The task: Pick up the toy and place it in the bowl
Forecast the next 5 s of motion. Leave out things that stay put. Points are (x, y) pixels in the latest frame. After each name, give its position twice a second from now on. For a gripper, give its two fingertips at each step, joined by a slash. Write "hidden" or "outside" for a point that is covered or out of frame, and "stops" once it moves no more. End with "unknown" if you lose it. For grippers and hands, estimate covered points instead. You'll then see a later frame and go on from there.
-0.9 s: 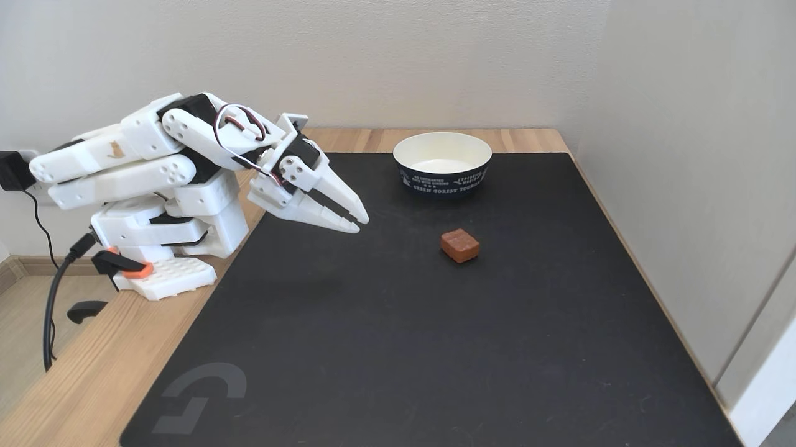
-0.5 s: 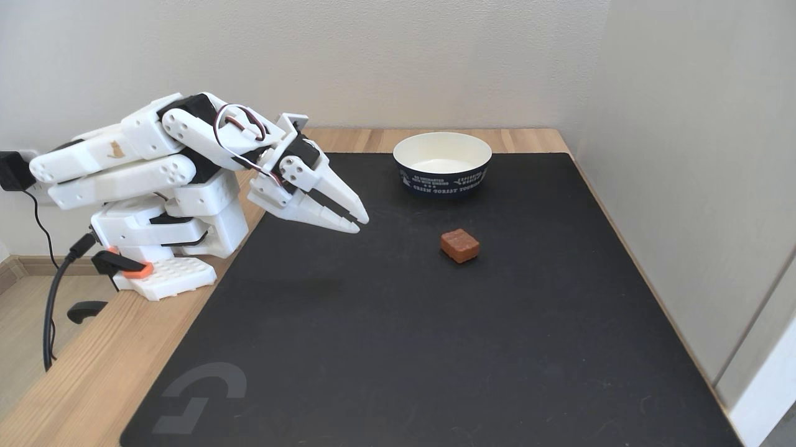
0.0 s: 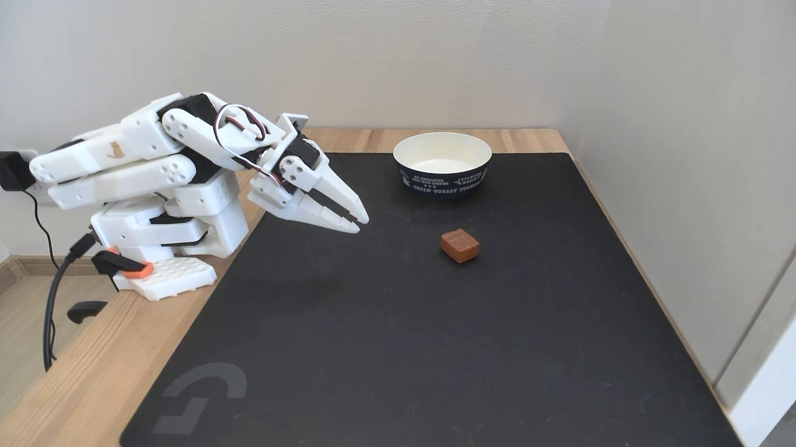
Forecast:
brown toy block: (460, 246) (460, 246) (460, 246) (460, 246) (460, 246) (460, 246) (460, 246) (460, 246) (460, 246) (479, 221) (479, 135)
gripper: (364, 221)/(364, 222) (364, 221)/(364, 222) (364, 221)/(364, 222) (366, 223)/(360, 236) (363, 223)/(345, 262) (352, 185)/(331, 220) (416, 244)/(423, 281) (437, 257)/(453, 293) (443, 269)/(446, 275) (486, 237)/(488, 239) (470, 137)/(472, 139)

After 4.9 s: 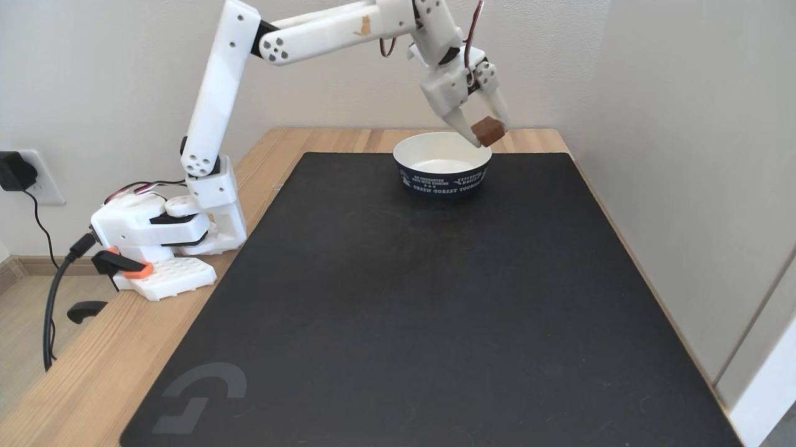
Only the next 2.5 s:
brown toy block: (488, 130) (446, 153) (456, 167) (461, 175) stops
gripper: (486, 138)/(488, 140) (445, 161)/(447, 165) (470, 115)/(470, 115) (416, 172)/(416, 172) (383, 190)/(383, 191) (368, 215)/(368, 215)

